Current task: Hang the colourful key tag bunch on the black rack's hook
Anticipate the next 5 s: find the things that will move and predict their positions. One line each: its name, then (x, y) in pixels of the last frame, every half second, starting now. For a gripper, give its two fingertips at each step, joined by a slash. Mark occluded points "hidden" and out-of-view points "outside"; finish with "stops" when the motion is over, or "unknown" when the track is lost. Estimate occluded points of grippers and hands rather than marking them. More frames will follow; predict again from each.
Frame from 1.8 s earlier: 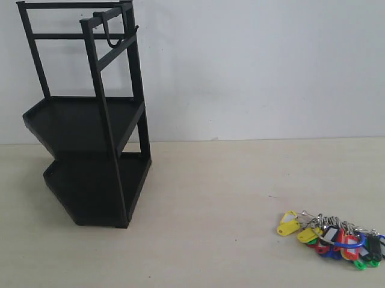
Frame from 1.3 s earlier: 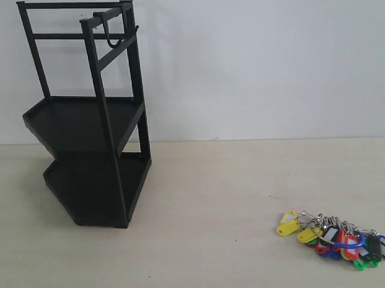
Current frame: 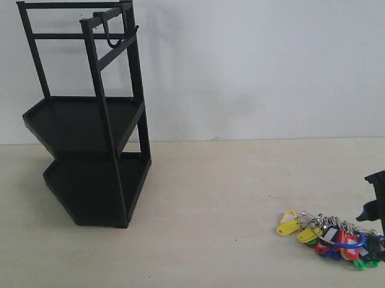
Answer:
colourful key tag bunch: (334, 239) (334, 239) (334, 239) (333, 238) (325, 234) (318, 229) (319, 220) (325, 177) (311, 139) (285, 118) (262, 103)
robot's right gripper: (367, 223)/(384, 255) (358, 230)/(375, 261) (359, 231)/(373, 255) (359, 237)/(372, 260) (339, 226)/(352, 248) (343, 237)/(345, 240) (344, 202)/(347, 203) (356, 153)/(359, 154) (353, 101)/(357, 101) (331, 77)/(335, 77) (303, 38)/(306, 38)

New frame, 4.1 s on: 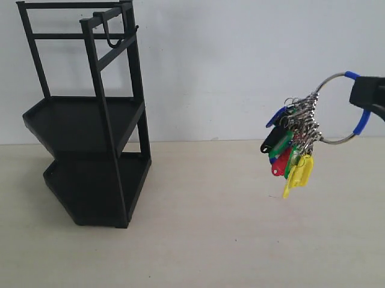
colourful key tag bunch: (309, 132) (279, 115) (262, 100) (251, 95) (224, 100) (199, 104) (187, 114) (156, 98) (172, 100) (207, 112) (193, 113)
robot's right gripper: (354, 92)/(358, 93) (330, 72)/(333, 72) (297, 40)/(300, 40) (285, 24)/(288, 25) (240, 48)/(244, 49) (208, 42)/(211, 43) (202, 53)/(205, 54) (159, 39)/(162, 39) (146, 53)/(149, 53) (226, 80)/(229, 79) (185, 59)/(188, 58)

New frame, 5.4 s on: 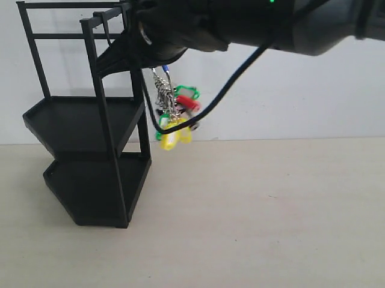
colourful key tag bunch: (173, 102) (164, 97) (148, 98) (133, 98) (124, 99) (120, 99) (124, 99) stops
robot's right gripper: (148, 51)/(151, 50) (138, 40)/(141, 38) (125, 28)/(128, 27) (114, 43)/(117, 42) (112, 46)/(114, 44) (100, 43)/(133, 28) (213, 18)/(213, 17) (178, 78)/(178, 78) (179, 127)/(179, 127) (222, 137)/(222, 137) (222, 137)/(223, 136)

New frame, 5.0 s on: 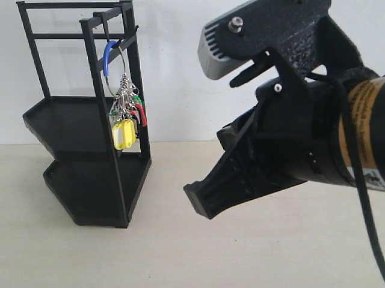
robot's right gripper: (222, 137)/(223, 136) (248, 85)/(248, 85) outside outside outside outside outside outside stops

